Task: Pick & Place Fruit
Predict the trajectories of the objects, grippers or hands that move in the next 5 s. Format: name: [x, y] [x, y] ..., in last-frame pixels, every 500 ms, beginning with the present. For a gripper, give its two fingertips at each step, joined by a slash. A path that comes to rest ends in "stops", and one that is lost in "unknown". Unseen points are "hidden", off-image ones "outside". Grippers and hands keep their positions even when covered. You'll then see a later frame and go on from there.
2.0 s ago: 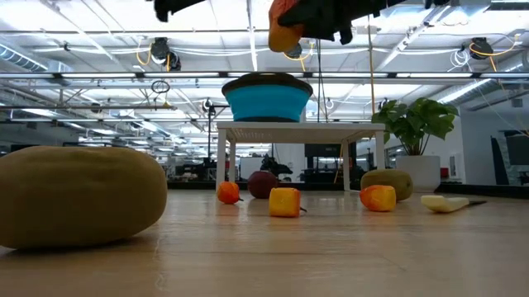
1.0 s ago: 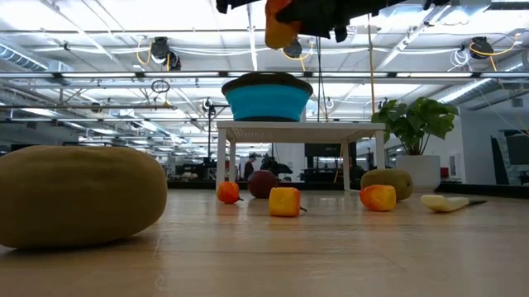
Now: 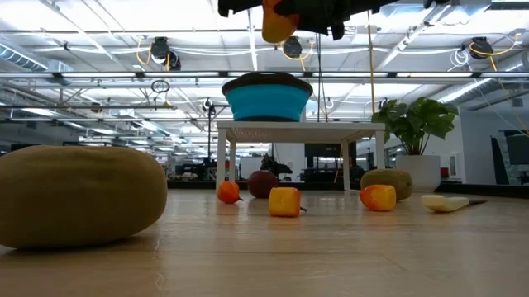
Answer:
red-orange cashew fruit: [280, 13] [280, 12] [279, 11] [276, 10] [263, 17] [261, 37] [263, 64] hidden hidden hidden hidden
robot's left gripper: outside [285, 1]/outside outside outside [266, 6]/outside [267, 31]/[274, 25] [270, 64]/[277, 62] [266, 74]/[273, 73] [268, 90]/[274, 90] [267, 94]/[273, 94] [266, 95]/[272, 95]
robot's right gripper: [276, 17]/[282, 29] [275, 17]/[282, 29] [275, 15]/[283, 31] [276, 22]/[285, 41] [294, 18]/[301, 36] [320, 18]/[320, 20] [338, 7]/[338, 7] [373, 11]/[373, 11] [387, 14]/[387, 14] stops

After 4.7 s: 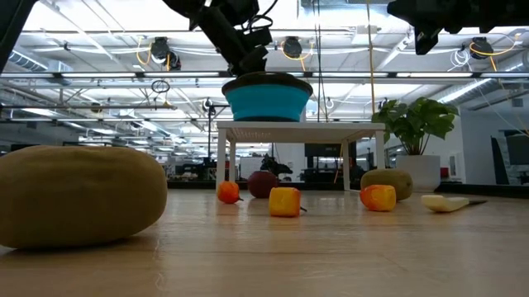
robot's left gripper: [266, 95]/[272, 95] [265, 93]/[272, 94] [256, 49]/[263, 46] [253, 39]/[254, 38] [259, 24]/[259, 23] [271, 2]/[271, 1] [279, 15]/[279, 14] [276, 3]/[276, 2] [245, 19]/[245, 18] [165, 19]/[165, 17] [71, 22]/[70, 20]
robot's right gripper: [387, 14]/[387, 14] [387, 14]/[387, 14] [387, 11]/[387, 11] [388, 13]/[387, 13] [389, 30]/[389, 30] stops

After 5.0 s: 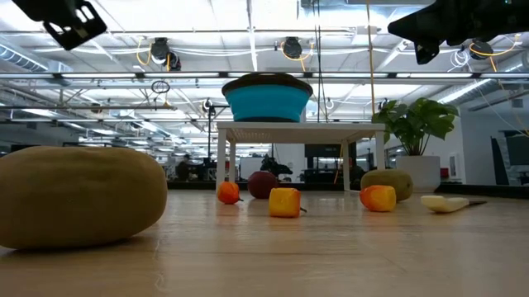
robot's left gripper: [71, 22]/[70, 20] outside [143, 16]/[143, 16] [174, 36]/[174, 36] [124, 74]/[124, 74] [126, 95]/[144, 66] [107, 115]/[137, 49] [79, 188]/[85, 168] [73, 214]/[69, 213] [80, 184]/[79, 172] [239, 6]/outside

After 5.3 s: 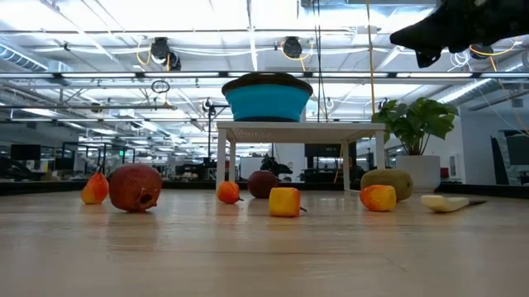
brown kiwi: hidden hidden [282, 23] [273, 36] [269, 39] hidden hidden hidden hidden hidden [264, 57]
robot's left gripper: outside outside [281, 33]/[290, 26] [270, 41]/[274, 46] [269, 40]/[271, 48] [272, 50]/[282, 42] outside outside outside [297, 10]/outside [261, 66]/[268, 63]
robot's right gripper: [391, 45]/[390, 45] [409, 37]/[409, 38] [412, 33]/[412, 33] [414, 43]/[414, 43] [414, 43]/[414, 43] [414, 43]/[414, 43] [416, 48]/[416, 48] stops

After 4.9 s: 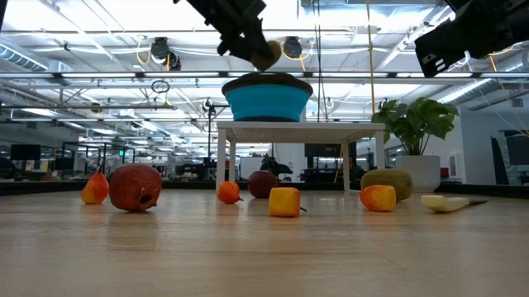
brown kiwi: [266, 55] [255, 66] [257, 76] hidden hidden hidden hidden hidden hidden hidden hidden
robot's left gripper: [265, 64]/[272, 59] [253, 72]/[260, 71] [254, 79]/[260, 79] [259, 91]/[263, 92] [256, 96]/[260, 97] [256, 96]/[261, 97] [250, 77]/[256, 81] [263, 36]/[269, 32] [278, 4]/[278, 3] outside [282, 4]/[282, 3]

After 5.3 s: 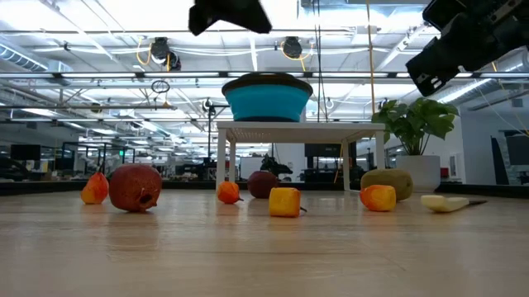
robot's left gripper: [268, 30]/[268, 29] [204, 32]/[204, 32] [153, 45]/[153, 45] [130, 52]/[130, 51] [121, 60]/[120, 59] stops
robot's right gripper: [406, 71]/[406, 72] [378, 74]/[378, 74] [353, 88]/[353, 88] [361, 108]/[361, 108] [359, 121]/[360, 123] [356, 120]/[364, 130] [355, 118]/[361, 129] [354, 118]/[362, 129] [361, 125]/[375, 137] [362, 126]/[376, 139] [372, 146]/[388, 151]

